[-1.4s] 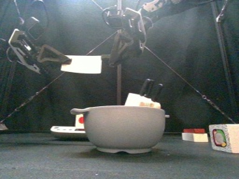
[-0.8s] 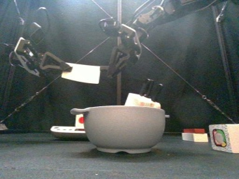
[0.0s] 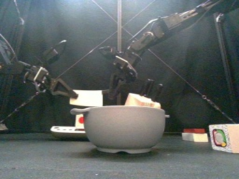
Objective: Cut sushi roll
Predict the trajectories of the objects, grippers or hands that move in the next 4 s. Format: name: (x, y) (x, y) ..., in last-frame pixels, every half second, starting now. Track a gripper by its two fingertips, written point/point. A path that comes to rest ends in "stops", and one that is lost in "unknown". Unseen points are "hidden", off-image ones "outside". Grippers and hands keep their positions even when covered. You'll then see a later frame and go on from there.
toy cleaver with white blade and black handle: (89, 98) (88, 98) (88, 93) (88, 103) (89, 106) (89, 110) (88, 115) (89, 119) (90, 120)
left gripper: (78, 97)/(76, 95) (76, 98)/(74, 97) (77, 93)/(75, 91) (77, 102)/(75, 101) (77, 106)/(75, 104) (77, 109)/(75, 108) (76, 114)/(74, 113) (77, 118)/(75, 117) (78, 119)/(77, 118)
right gripper: (111, 99)/(112, 98) (109, 98)/(111, 97) (109, 95)/(111, 94) (109, 104)/(111, 103) (110, 108)/(112, 107) (110, 112)/(112, 111) (110, 117)/(112, 116) (110, 121)/(112, 120) (111, 122)/(112, 121)

